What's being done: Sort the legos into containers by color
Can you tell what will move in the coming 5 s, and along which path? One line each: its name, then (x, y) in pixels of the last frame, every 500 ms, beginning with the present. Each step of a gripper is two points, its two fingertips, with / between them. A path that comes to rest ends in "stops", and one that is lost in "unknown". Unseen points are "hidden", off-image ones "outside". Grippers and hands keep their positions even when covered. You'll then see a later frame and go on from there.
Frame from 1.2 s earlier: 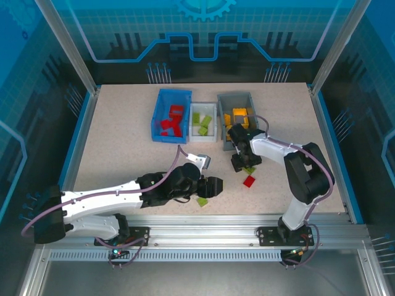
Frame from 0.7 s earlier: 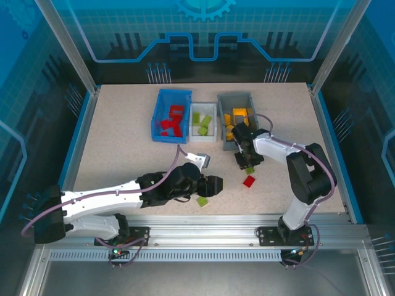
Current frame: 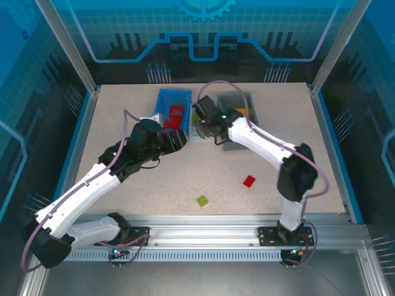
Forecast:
red lego brick: (249, 181) (249, 181) (249, 181) (249, 181) hidden hidden hidden hidden (170, 130) stops
robot's left gripper: (170, 141)/(183, 136) (177, 142)/(190, 137) (180, 141)/(193, 137) (222, 174)/(236, 179) (241, 178)/(256, 186) (244, 180)/(252, 186) (224, 167)/(231, 170) (162, 128)/(170, 127) (163, 128)/(172, 127) (161, 124)/(172, 122) (151, 159)/(164, 155)
robot's right gripper: (204, 128)/(209, 127) (199, 113)/(205, 112) (195, 113)/(206, 112) (239, 128)/(254, 129) (269, 155)/(285, 154) (264, 160)/(280, 159) (257, 162)/(272, 159) (193, 168)/(206, 158) (184, 161)/(198, 153) (190, 169)/(205, 161) (196, 202)/(210, 191)

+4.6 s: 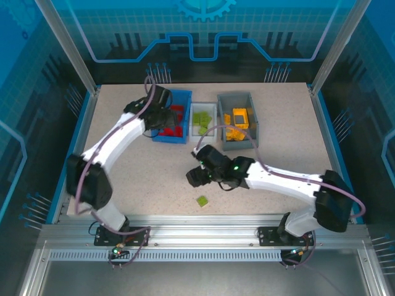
green lego brick: (202, 201) hidden hidden hidden hidden hidden (199, 129) stops
robot's left gripper: (161, 123)/(173, 121) (150, 165)/(162, 161) (152, 171)/(163, 166) (161, 155)/(171, 150) (165, 141)/(175, 135) (166, 142)/(176, 136) (166, 143)/(176, 137) (166, 146)/(177, 140) (131, 150)/(150, 137) (116, 157)/(138, 151) (124, 141)/(145, 139)
robot's right gripper: (191, 175)/(205, 167) (197, 203)/(210, 194) (201, 202)/(207, 198) (201, 155)/(208, 152) (199, 124)/(205, 122) (197, 127)/(204, 125) (196, 126)/(203, 124) (202, 123)/(210, 121) (243, 132)/(268, 130) (274, 153)/(297, 156) (264, 142)/(285, 143)

